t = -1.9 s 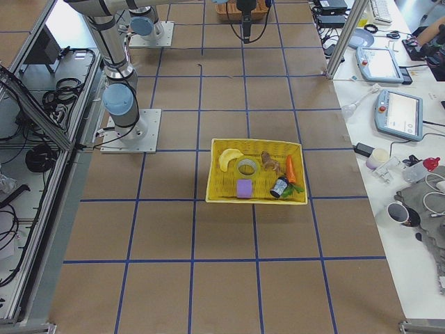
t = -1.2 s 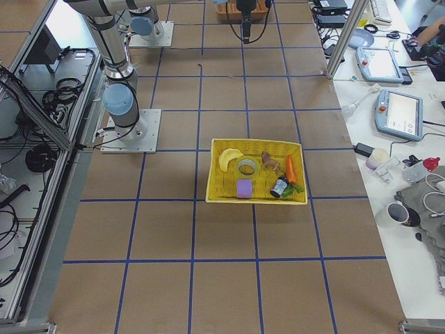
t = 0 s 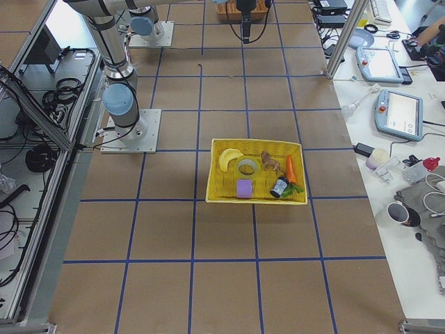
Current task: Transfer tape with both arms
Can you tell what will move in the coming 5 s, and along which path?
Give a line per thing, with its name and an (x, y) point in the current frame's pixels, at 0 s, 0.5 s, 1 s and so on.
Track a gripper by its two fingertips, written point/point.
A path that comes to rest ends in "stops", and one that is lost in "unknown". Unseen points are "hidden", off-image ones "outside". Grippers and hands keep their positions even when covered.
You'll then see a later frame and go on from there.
robot's right gripper: (246, 30)/(246, 43) (246, 30)/(246, 43) (246, 30)/(246, 43) (247, 32)/(247, 45) (245, 43)/(245, 55) (248, 79)/(252, 92) (246, 129)/(252, 146) (241, 150)/(248, 167) (240, 156)/(244, 168) (242, 161)/(244, 167) (246, 158)/(248, 162)

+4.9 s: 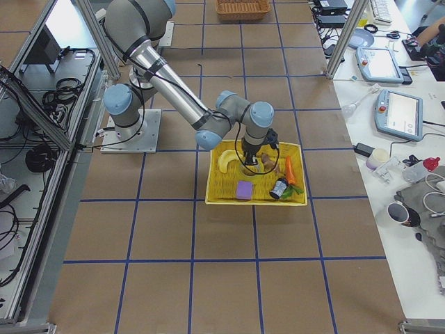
yellow tape roll: (250, 168) (256, 141) (256, 103) (256, 80) (259, 74) (263, 74) (267, 74) stops
robot's left gripper: outside outside outside outside outside outside outside outside outside outside/(259, 7) (265, 21)/(266, 30)
robot's right gripper: (246, 160)/(247, 164) (255, 129)/(256, 133) (255, 94)/(256, 97) (253, 70)/(253, 72) (264, 65)/(264, 68) (267, 63)/(267, 66) (268, 54)/(268, 66) (266, 46)/(267, 59) (258, 41)/(261, 55) (251, 36)/(255, 51) (252, 35)/(254, 50)

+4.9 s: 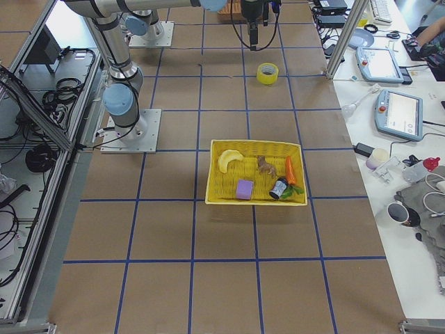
robot's left gripper: (264, 17)/(265, 26) (270, 43)/(271, 52) (271, 56)/(272, 65) (267, 64)/(267, 70) (270, 52)/(270, 54) (270, 11)/(270, 13) outside outside outside/(247, 1) outside outside

